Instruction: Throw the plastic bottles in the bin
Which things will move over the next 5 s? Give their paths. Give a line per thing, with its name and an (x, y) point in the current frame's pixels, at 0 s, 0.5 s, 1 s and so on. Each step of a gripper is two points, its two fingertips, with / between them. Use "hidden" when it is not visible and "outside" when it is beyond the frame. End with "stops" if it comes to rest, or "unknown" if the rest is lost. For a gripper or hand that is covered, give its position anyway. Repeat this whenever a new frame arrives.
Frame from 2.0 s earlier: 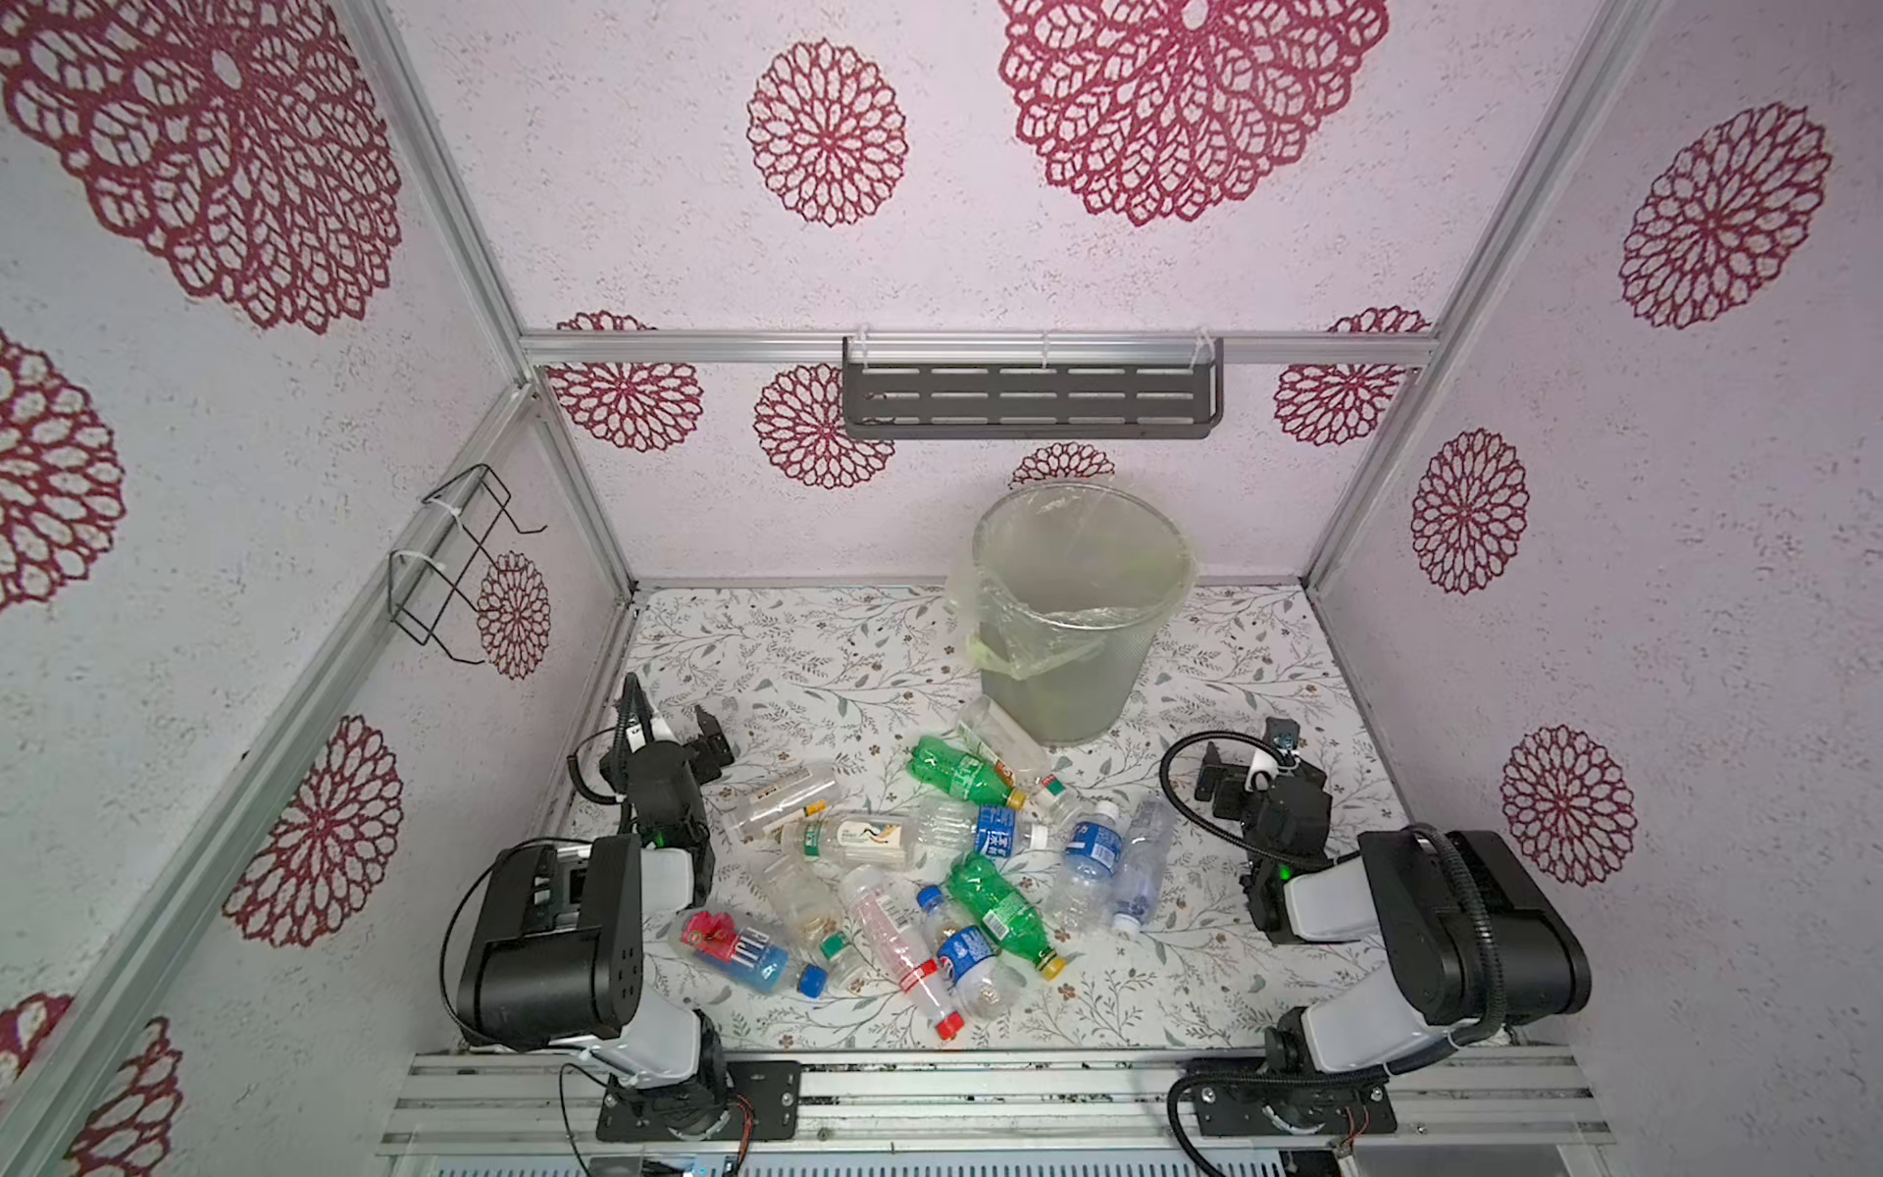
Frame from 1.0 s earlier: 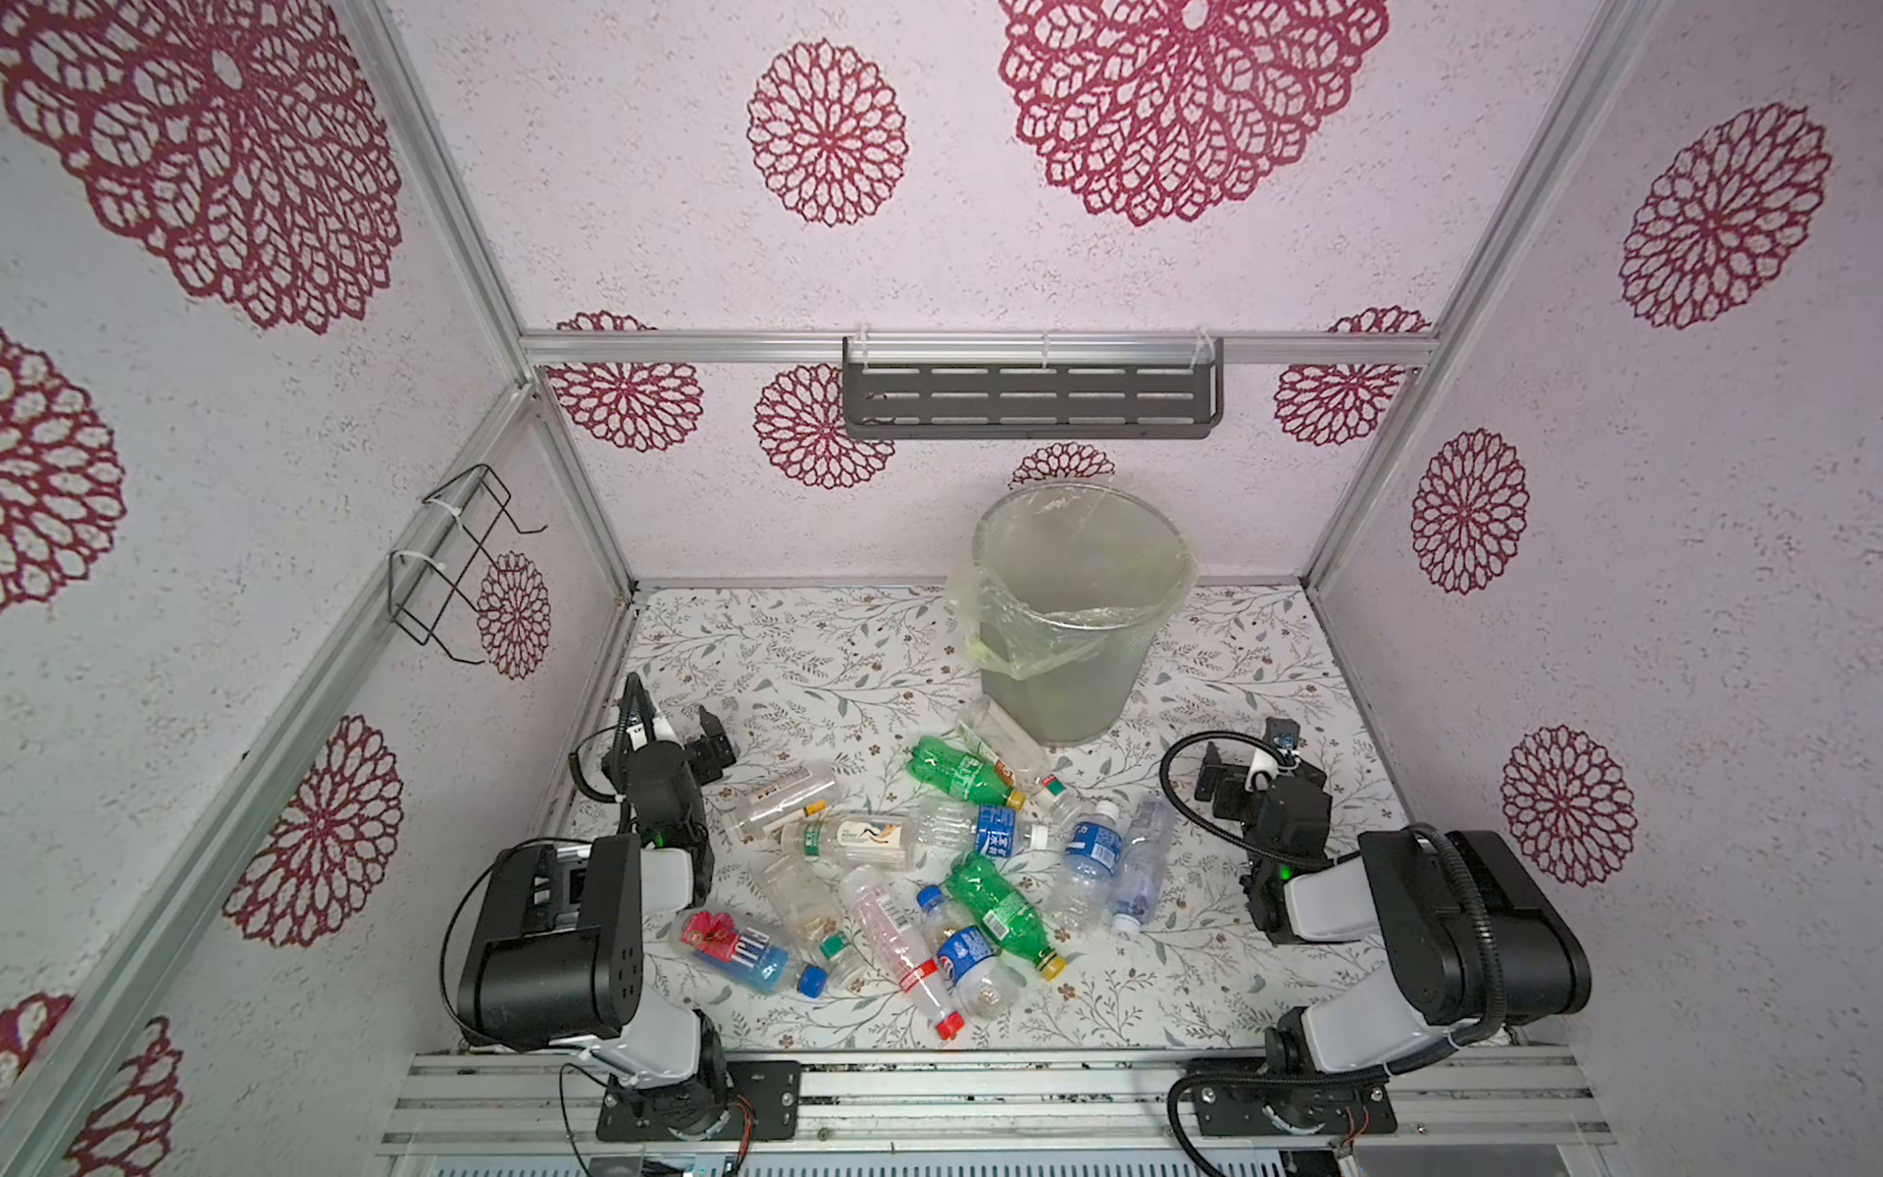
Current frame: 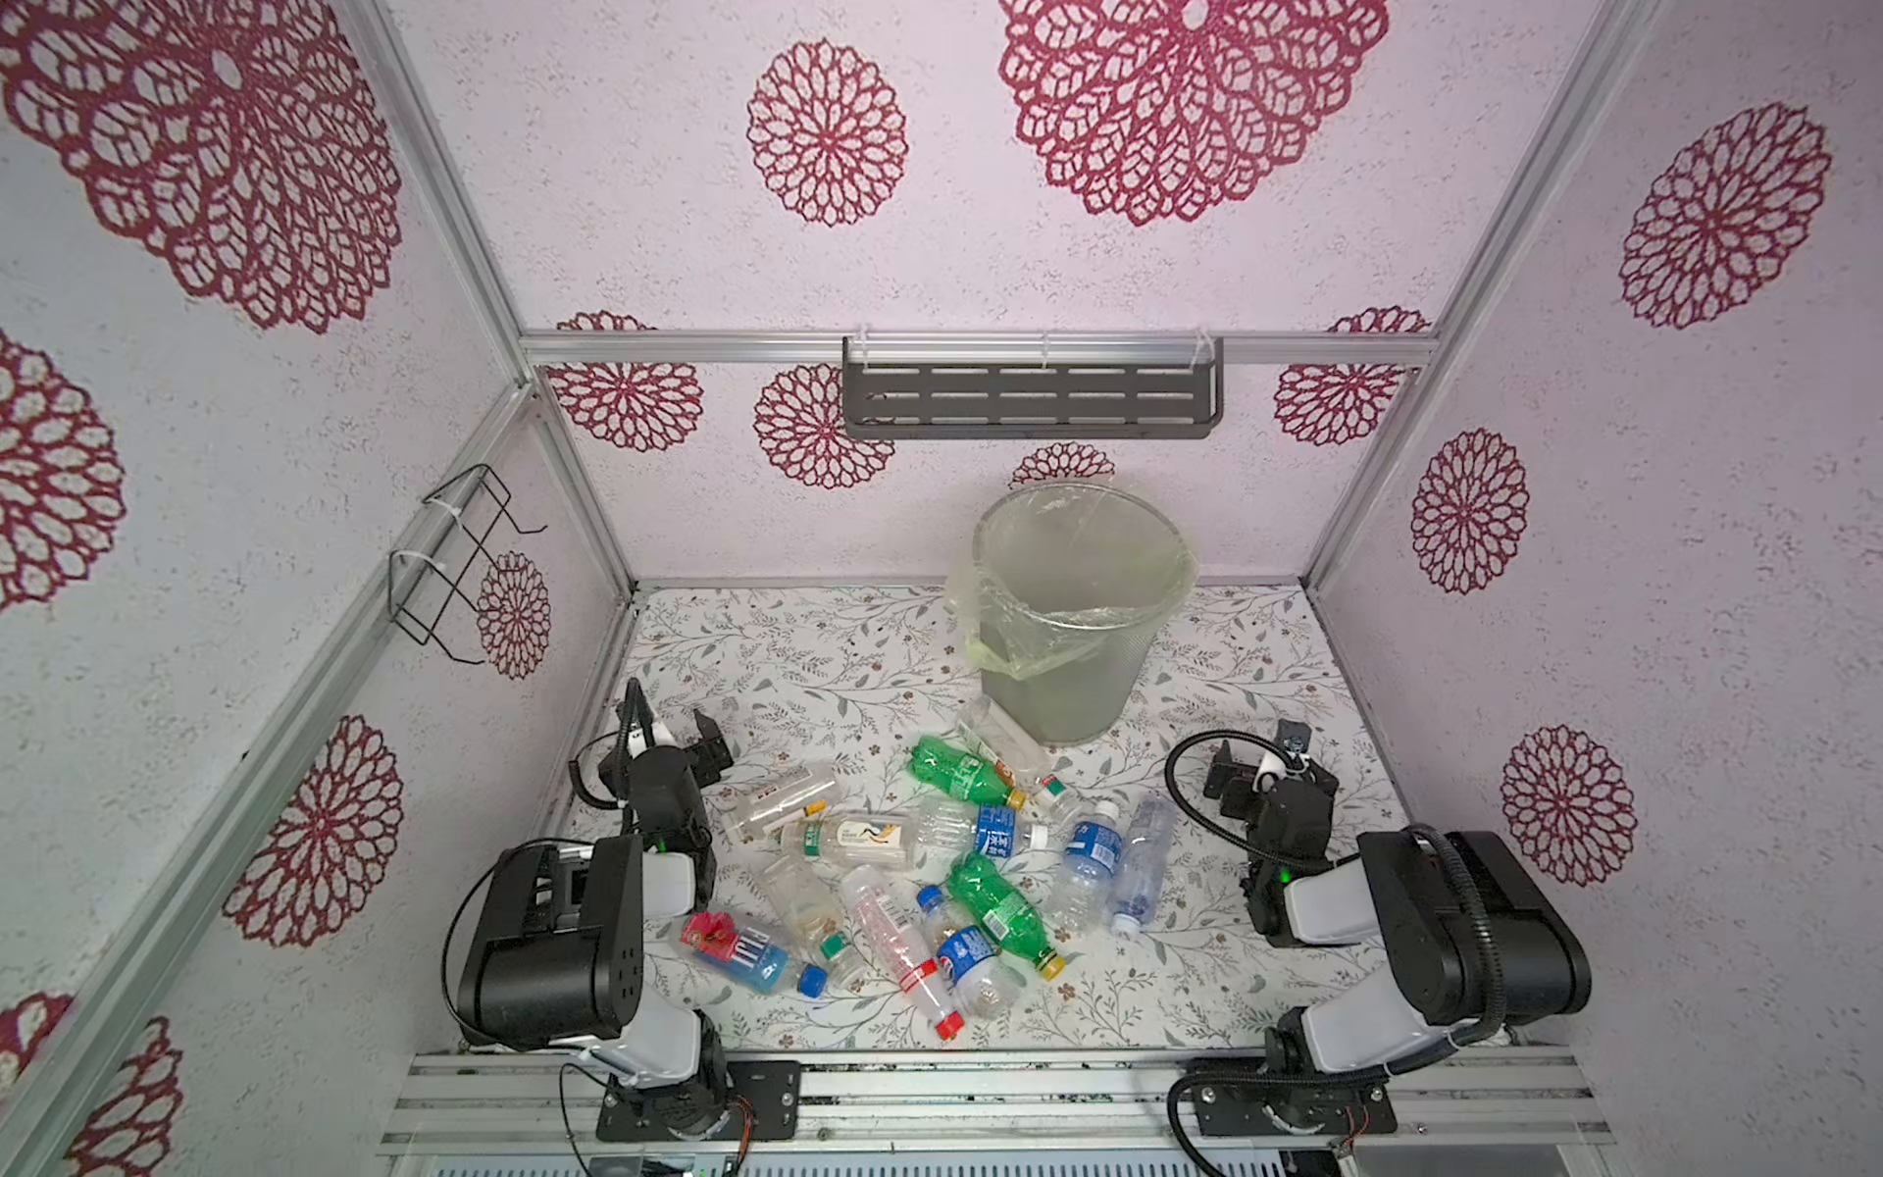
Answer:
clear bluish plastic bottle: (1141, 862) (1141, 862) (1141, 862) (1141, 862) (1141, 862) (1143, 864) (1149, 874) (1154, 884) (1162, 885) (1174, 850) (1189, 792)
robot's left gripper: (624, 743)/(696, 715) (608, 745)/(682, 712) (605, 706)/(680, 669) (652, 717)/(719, 674) (719, 759)/(782, 717) (768, 771)/(838, 738) (785, 772)/(856, 743) (776, 777)/(847, 746) (756, 776)/(827, 740) (744, 760)/(814, 719) (734, 741)/(802, 698)
robot's right gripper: (1225, 744)/(1304, 760) (1229, 734)/(1309, 750) (1235, 702)/(1315, 727) (1209, 747)/(1282, 778) (1162, 784)/(1233, 818) (1135, 814)/(1205, 854) (1135, 836)/(1195, 871) (1137, 856)/(1187, 884) (1148, 861)/(1184, 880) (1157, 810)/(1192, 825) (1166, 758)/(1198, 773)

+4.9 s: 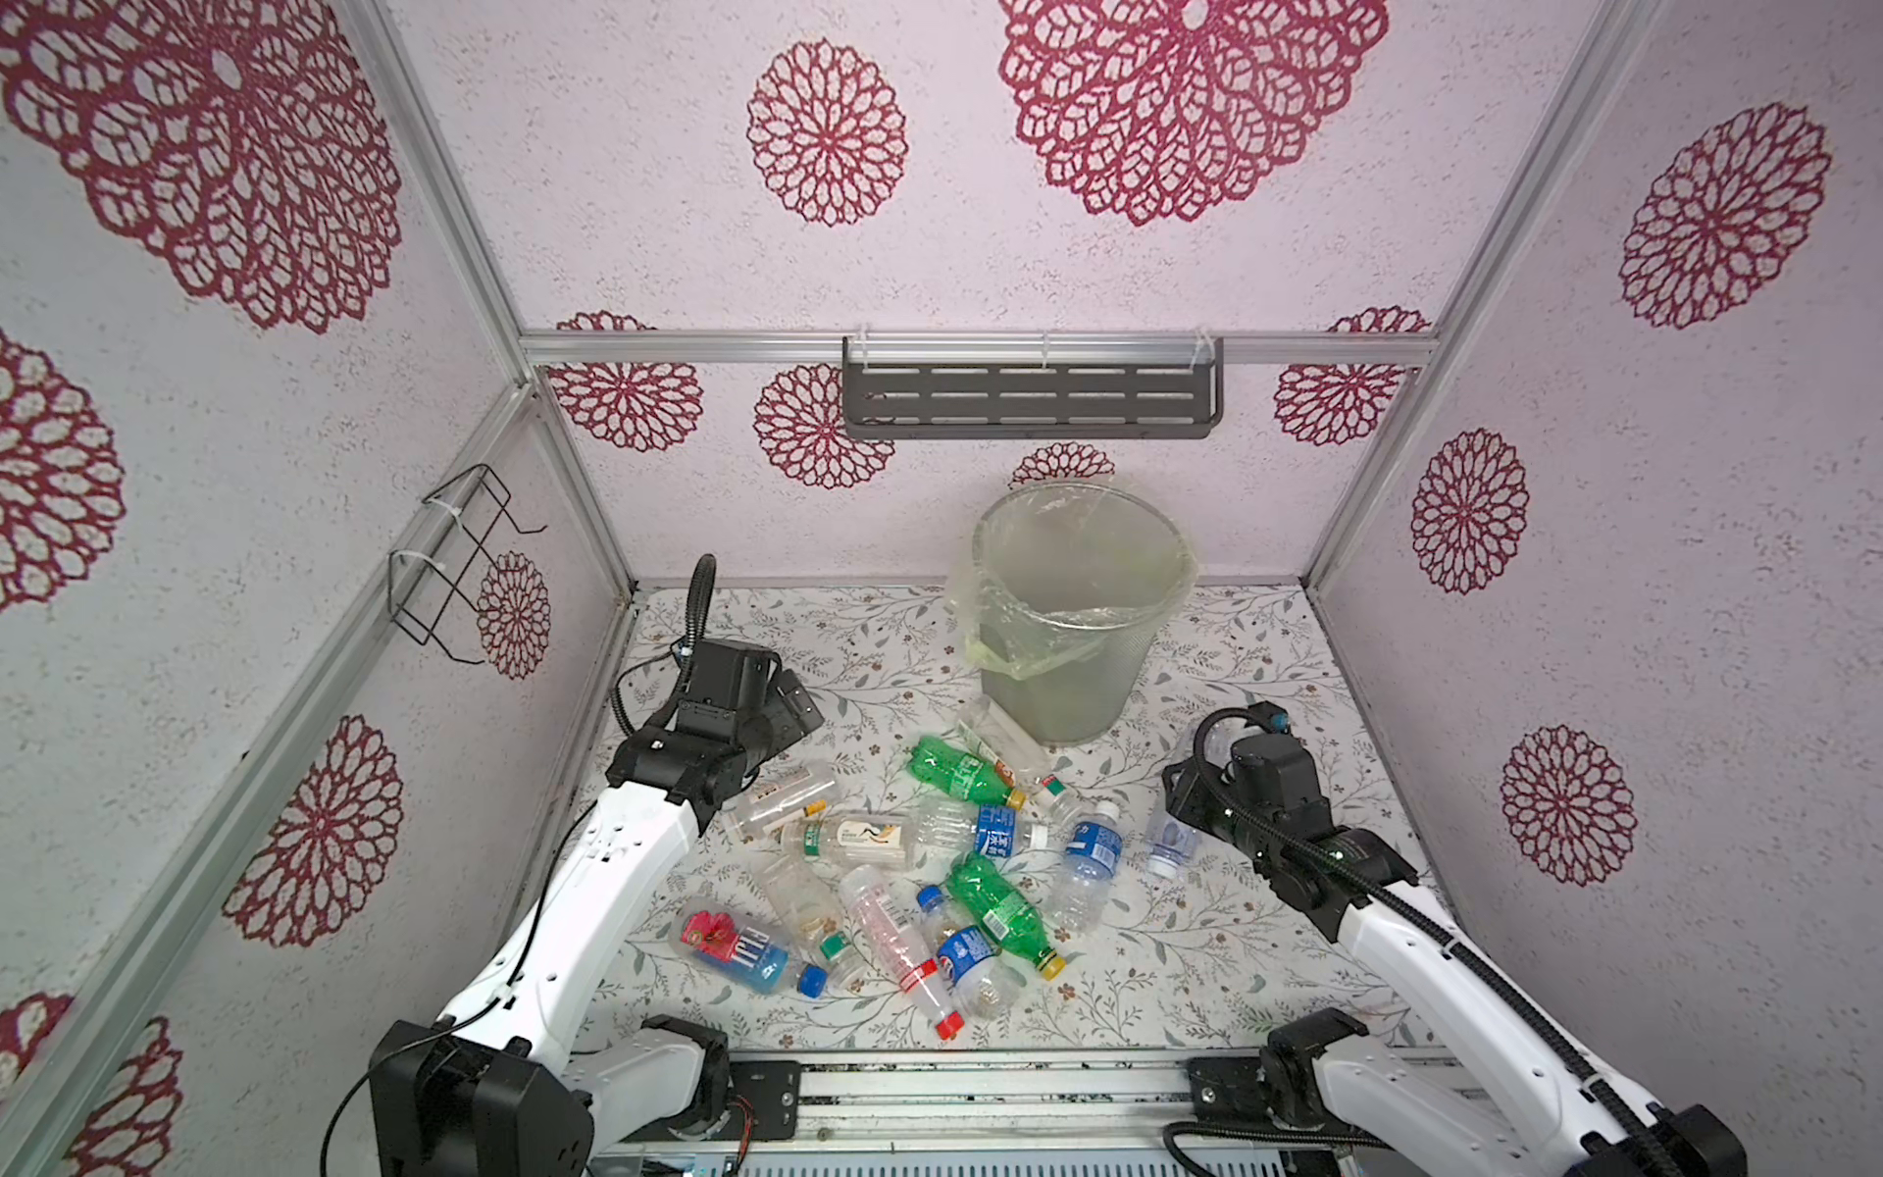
clear bluish plastic bottle: (1186, 812) (1200, 712) (1200, 653) (1197, 603) (1183, 567) (1079, 584) hidden hidden hidden hidden hidden
robot's left gripper: (734, 742)/(801, 698) (726, 743)/(791, 699) (725, 747)/(790, 703) (724, 750)/(789, 705) (713, 751)/(777, 705) (698, 755)/(759, 705) (694, 761)/(754, 709) (687, 785)/(741, 723) (674, 835)/(724, 765) (690, 902)/(735, 828) (675, 929)/(720, 850)
robot's right gripper: (1165, 772)/(1198, 787) (1185, 678)/(1220, 692) (1183, 618)/(1217, 632) (1185, 571)/(1218, 587) (1199, 583)/(1230, 600) (1095, 453)/(1158, 487) (1129, 514)/(1194, 545) (1153, 602)/(1221, 630) (1153, 668)/(1222, 697) (1157, 700)/(1226, 731) (1159, 710)/(1229, 742)

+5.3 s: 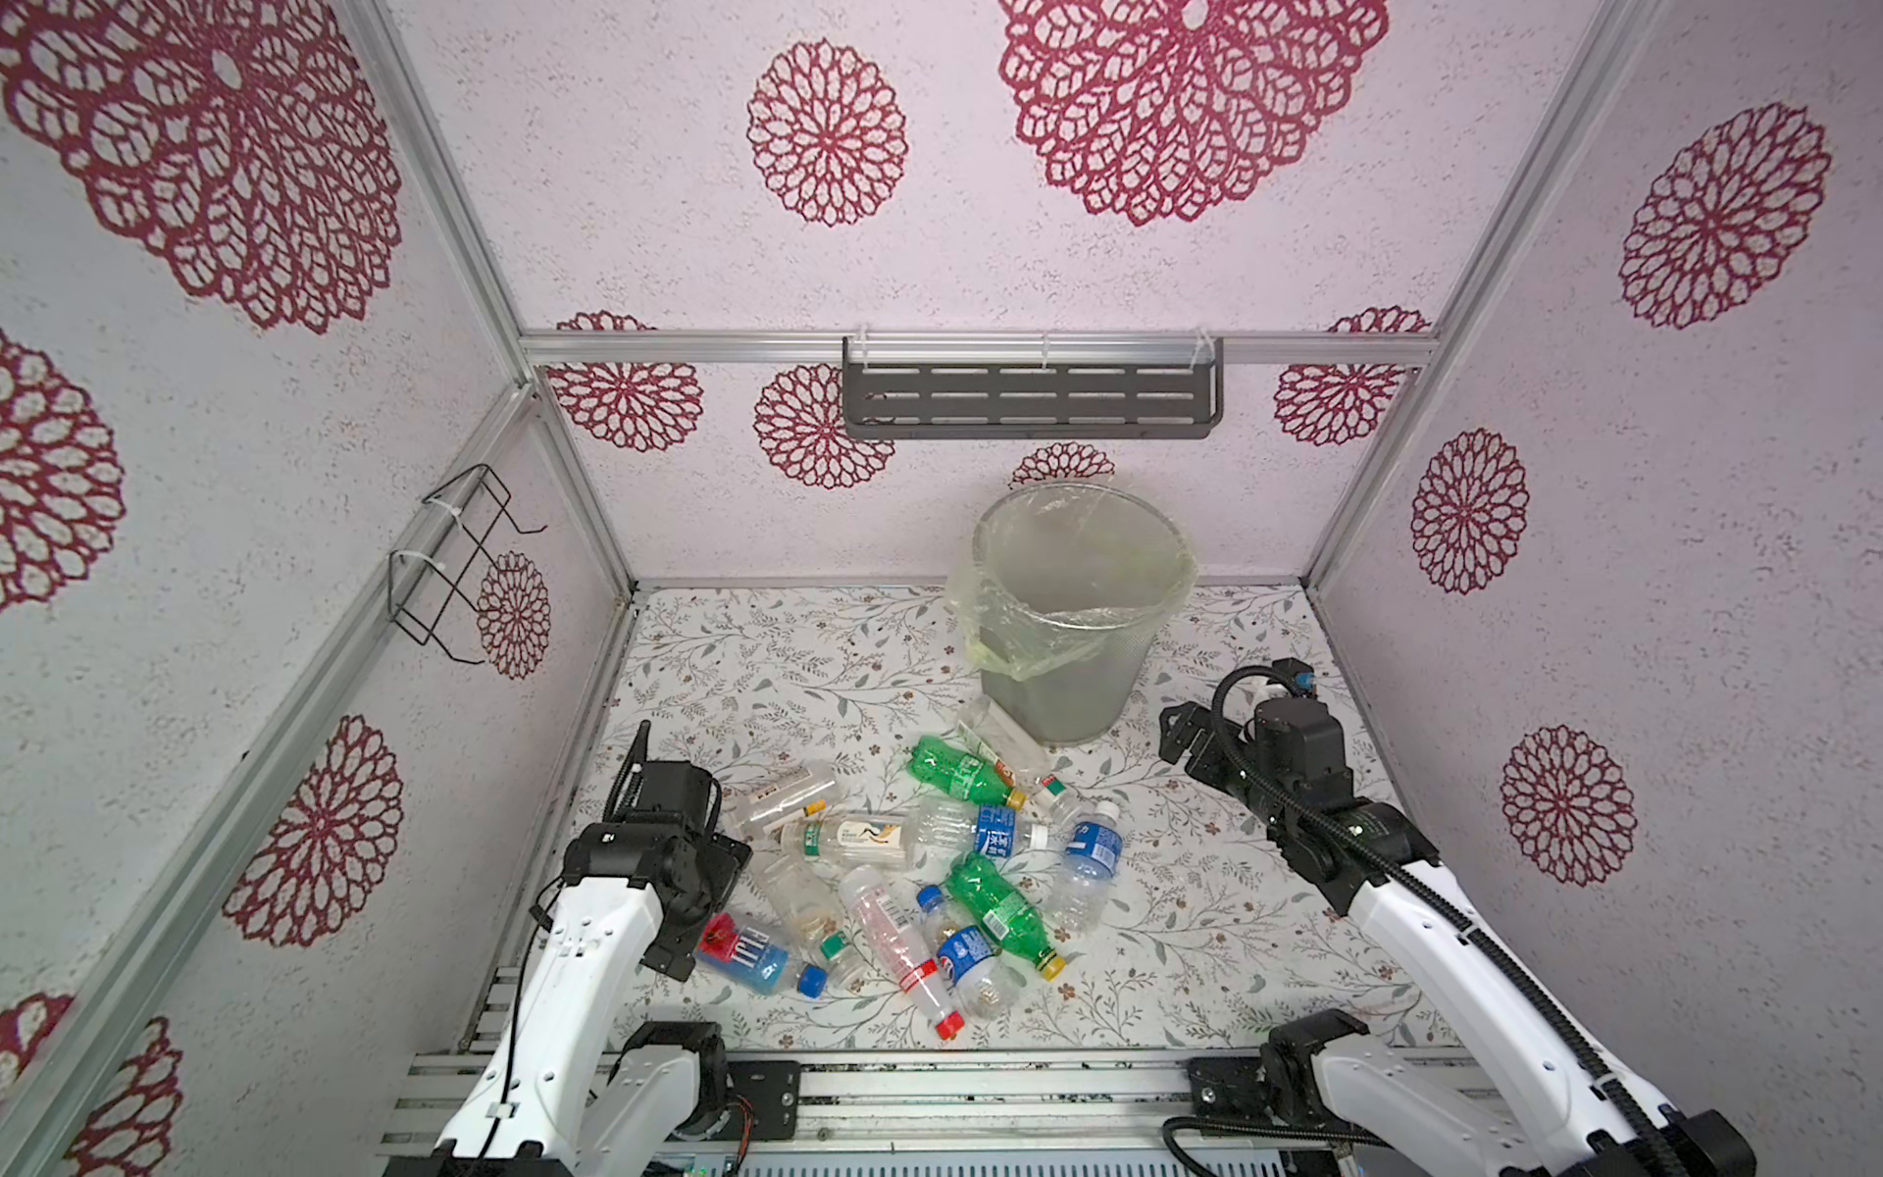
blue-capped bottle with red and blue label: (747, 950) (747, 950) (747, 950) (747, 954) (747, 959) (740, 945) (736, 903) (734, 858) (747, 792) (789, 729) (830, 666)
robot's left gripper: (687, 955)/(730, 874) (708, 994)/(746, 913) (704, 987)/(742, 909) (706, 988)/(740, 919) (710, 983)/(738, 925) (701, 962)/(731, 908) (689, 926)/(722, 874) (693, 853)/(728, 809) (711, 781)/(747, 744) (767, 715)/(805, 684) (811, 647)/(849, 618)
robot's right gripper: (1165, 714)/(1234, 747) (1167, 723)/(1234, 758) (1168, 725)/(1236, 760) (1172, 724)/(1239, 760) (1174, 726)/(1241, 761) (1176, 730)/(1244, 766) (1167, 756)/(1236, 791) (1153, 776)/(1222, 810) stops

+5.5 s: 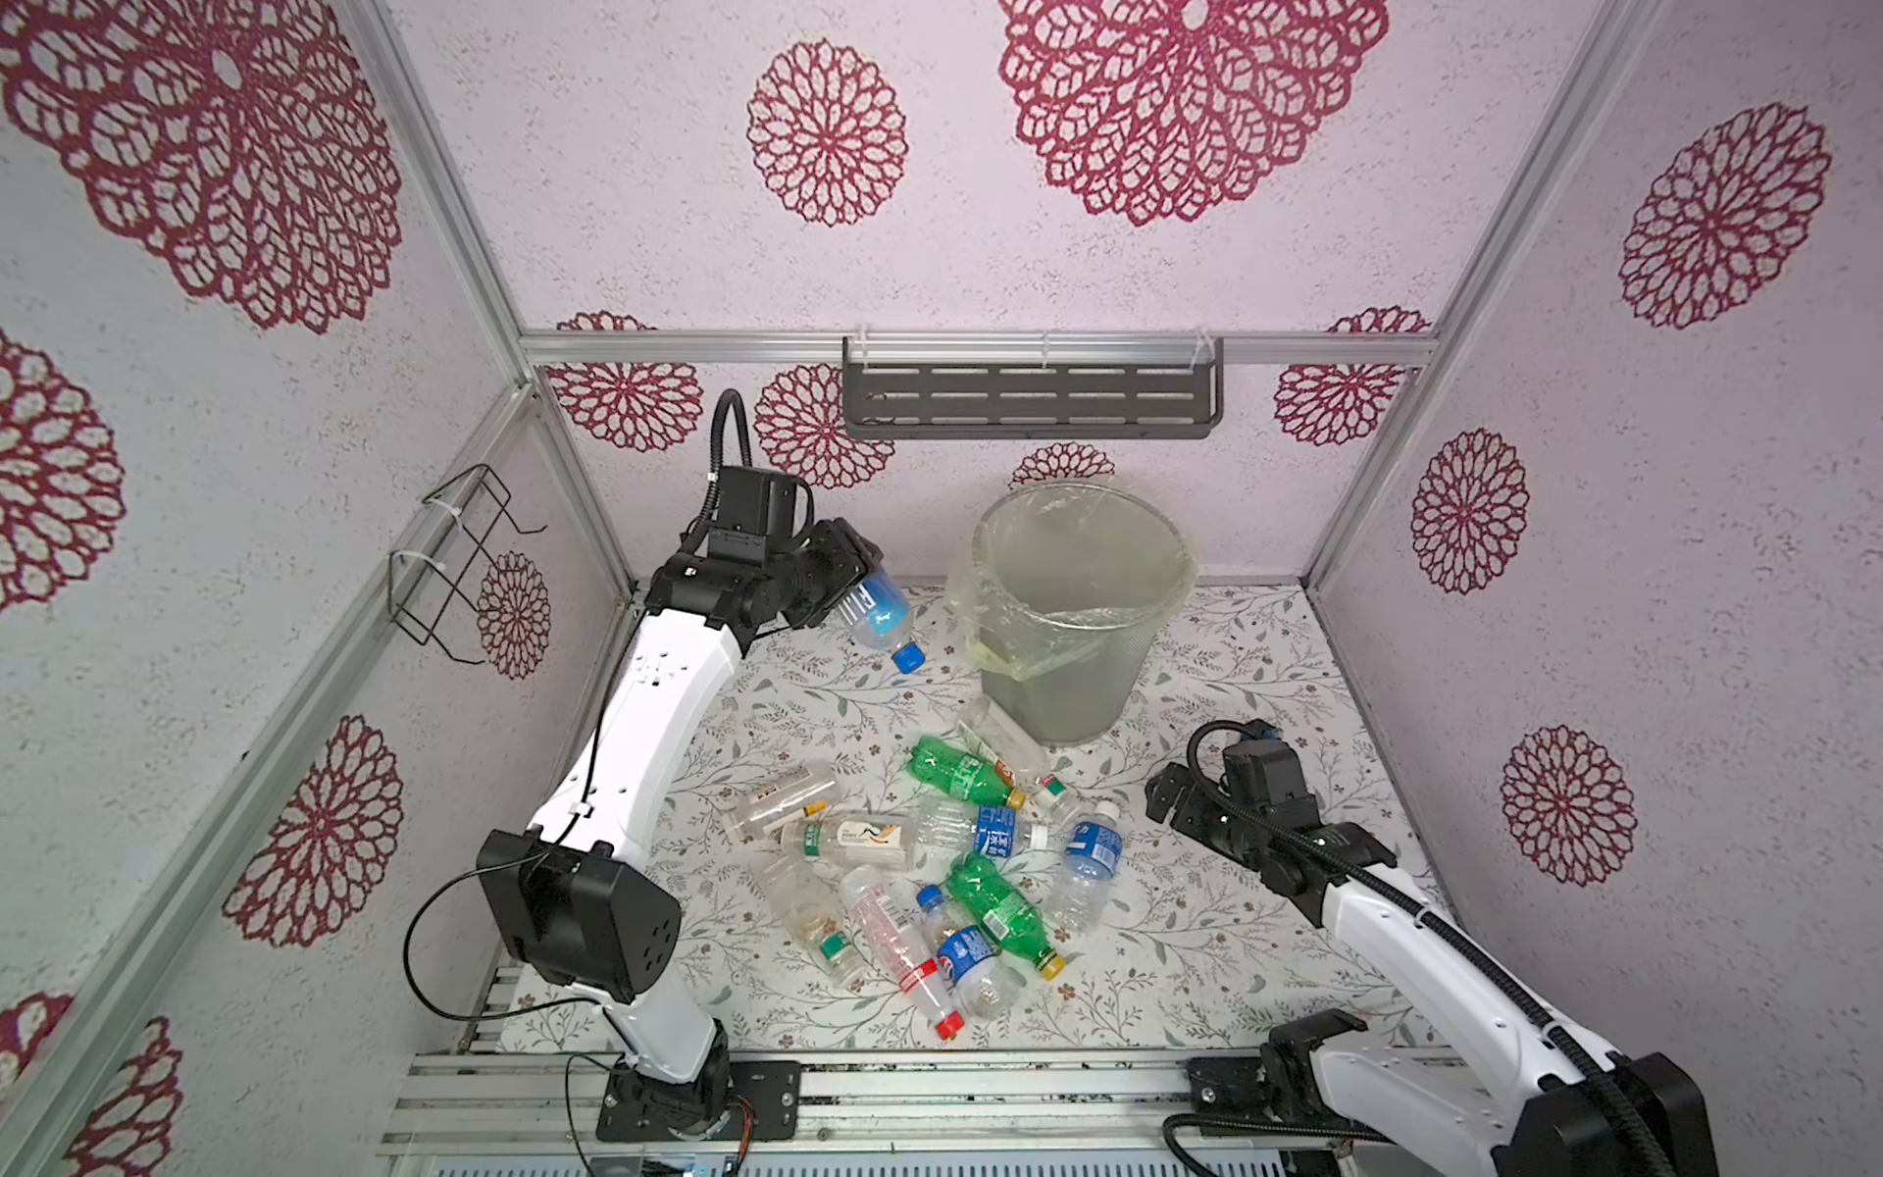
robot's left gripper: (846, 584)/(880, 552) (868, 568)/(897, 536) (901, 539)/(935, 509) (1014, 470)/(1071, 428) (942, 418)/(1010, 377) (876, 532)/(941, 497) (788, 603)/(849, 565) (776, 669)/(833, 629) (773, 720)/(823, 675) (776, 747)/(822, 699) (771, 746)/(817, 697)
robot's right gripper: (1149, 786)/(1216, 821) (1150, 788)/(1216, 825) (1150, 786)/(1215, 823) (1155, 786)/(1220, 823) (1154, 787)/(1219, 825) (1156, 787)/(1218, 828) (1156, 808)/(1214, 858) (1148, 814)/(1204, 868) (1132, 829)/(1191, 882) (1113, 845)/(1175, 894) (1085, 816)/(1147, 863)

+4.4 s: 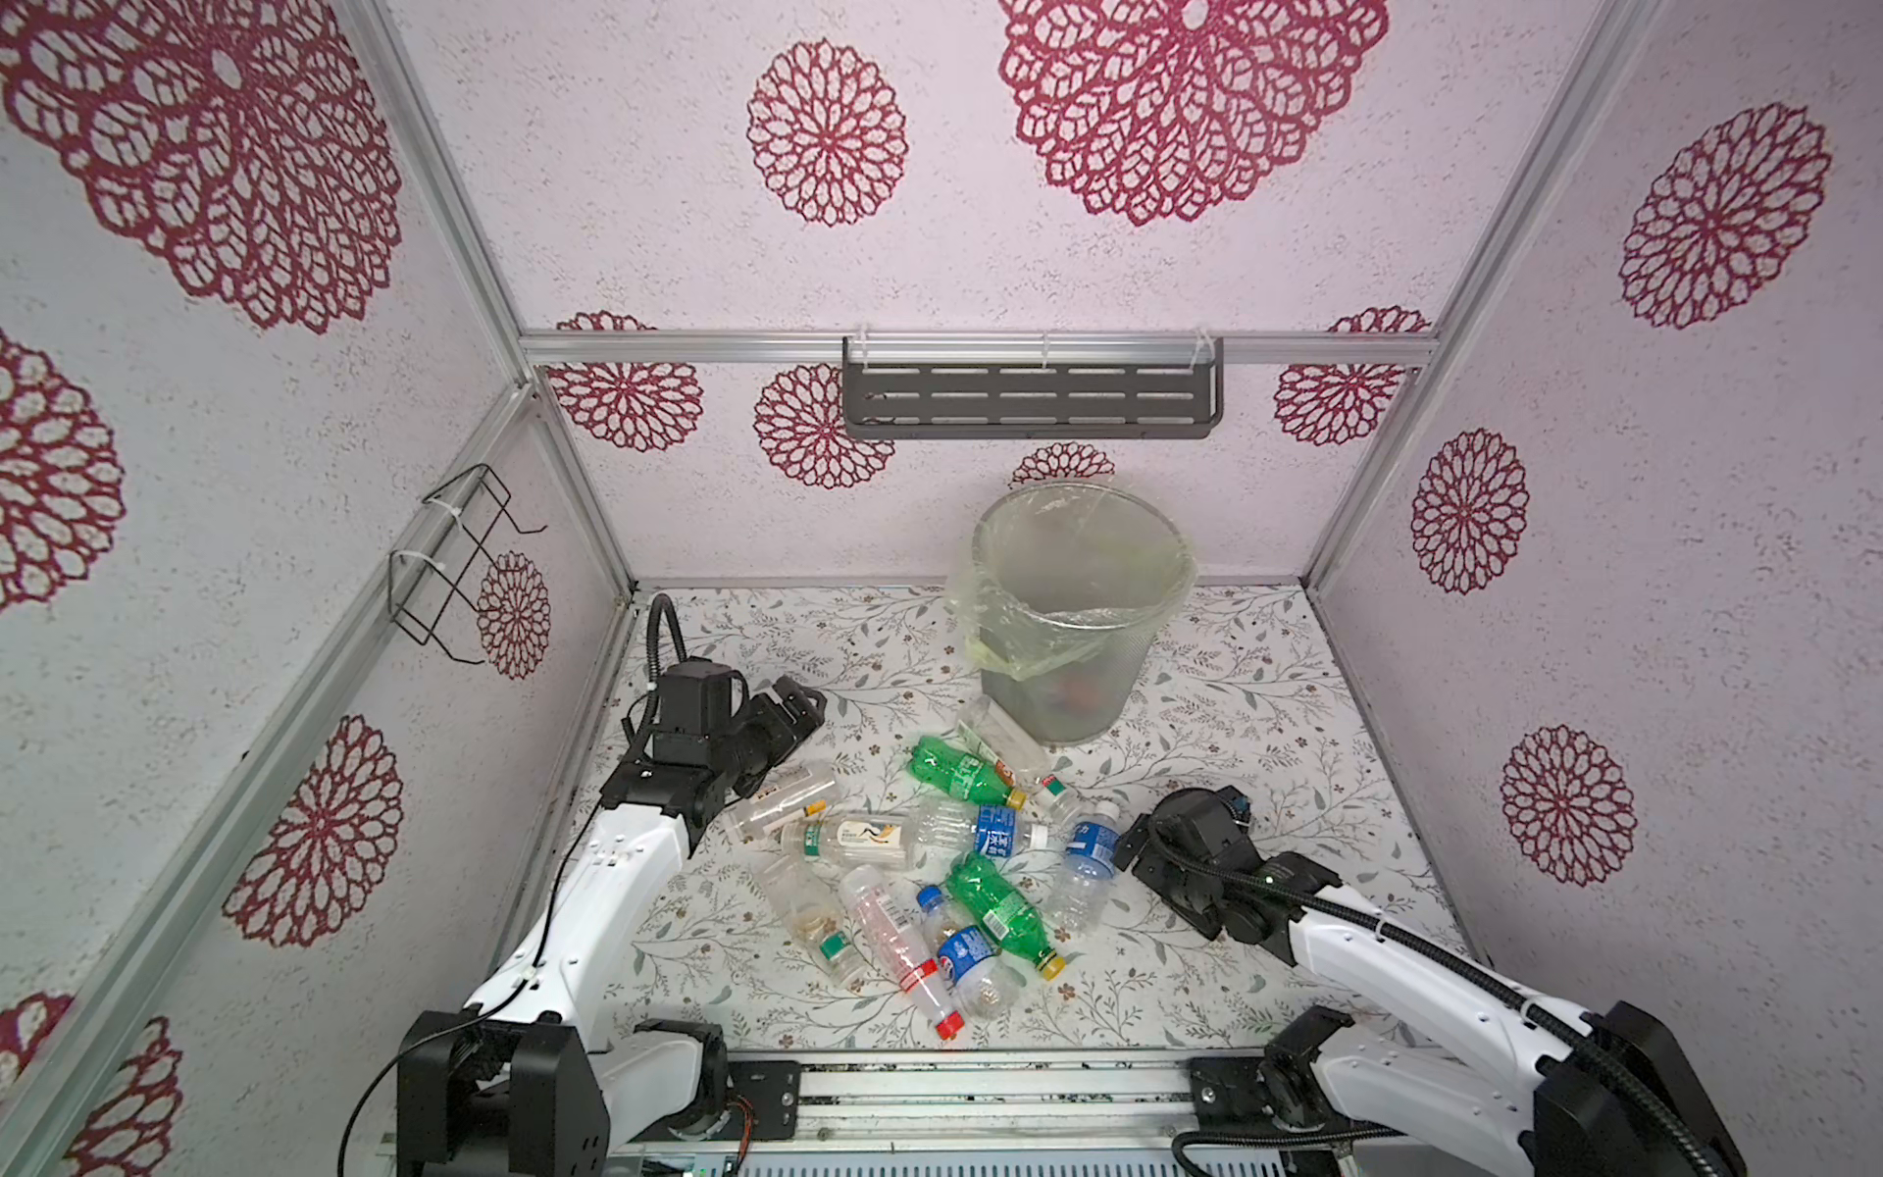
white-capped bottle with blue label: (1089, 862) (1089, 868) (1089, 873) (1089, 877) (1089, 880) (1103, 877) (1139, 853) hidden hidden (1179, 699) (1181, 654)
robot's right gripper: (1118, 844)/(1180, 894) (1093, 822)/(1155, 870) (1068, 832)/(1131, 874) (1060, 844)/(1116, 882) (1063, 855)/(1109, 887) (1083, 857)/(1122, 884) (1113, 848)/(1150, 874) (1164, 815)/(1201, 843) (1160, 744)/(1200, 769) (1158, 708)/(1198, 731) (1146, 643)/(1187, 663)

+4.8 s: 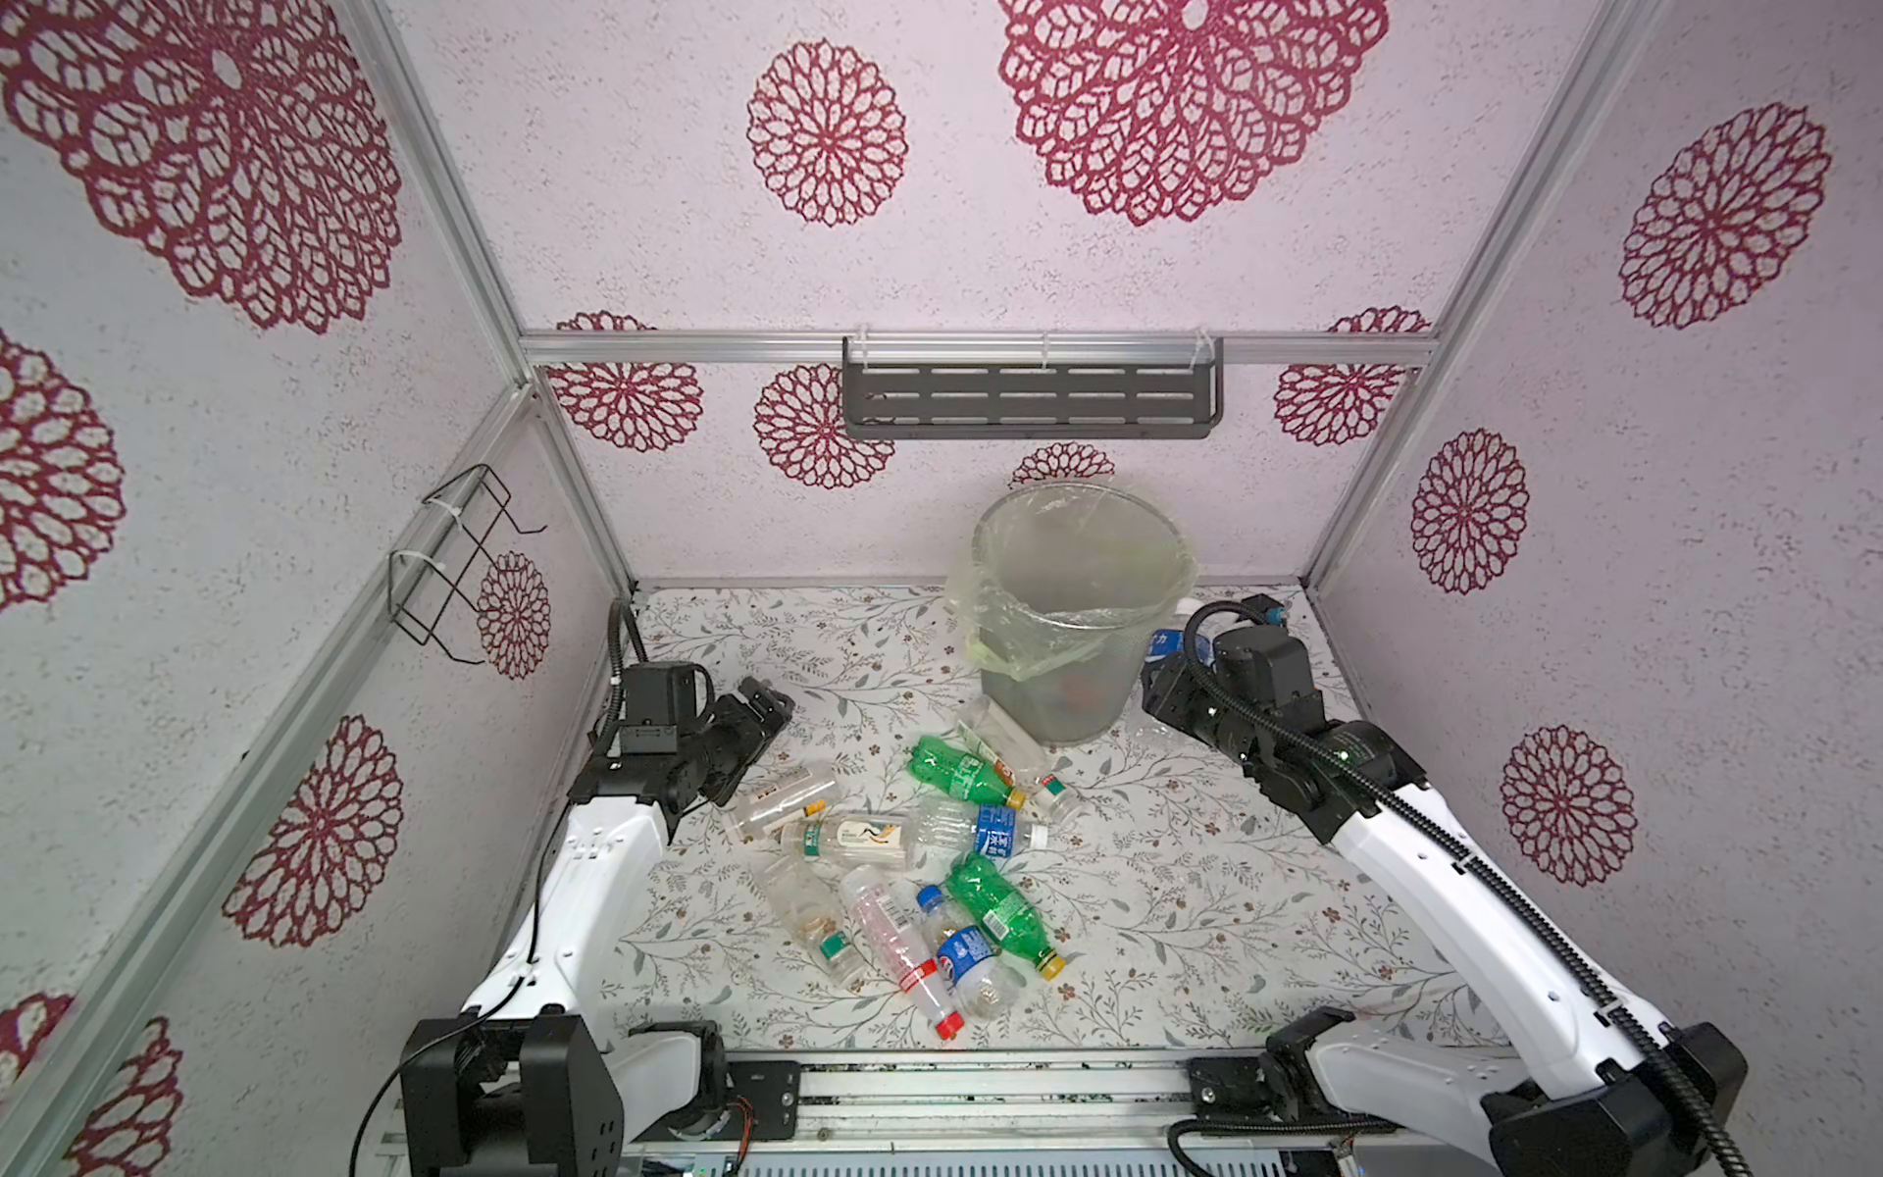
white-capped bottle with blue label: (1174, 665) (1192, 639) (1189, 624) (1039, 603) hidden hidden hidden hidden hidden hidden hidden
robot's left gripper: (748, 758)/(790, 702) (748, 761)/(789, 704) (748, 761)/(789, 704) (740, 749)/(780, 691) (733, 755)/(775, 696) (729, 762)/(772, 703) (728, 767)/(772, 707) (728, 775)/(773, 717) (735, 814)/(784, 753) (751, 856)/(803, 795) (768, 904)/(823, 844)
robot's right gripper: (1147, 670)/(1188, 691) (1163, 655)/(1202, 674) (1159, 638)/(1196, 656) (1071, 489)/(1138, 523) (1132, 573)/(1198, 601) (1142, 663)/(1210, 689) (1132, 705)/(1197, 735) (1114, 731)/(1178, 760) (1107, 744)/(1170, 772) (1111, 754)/(1173, 783) (1111, 765)/(1174, 794)

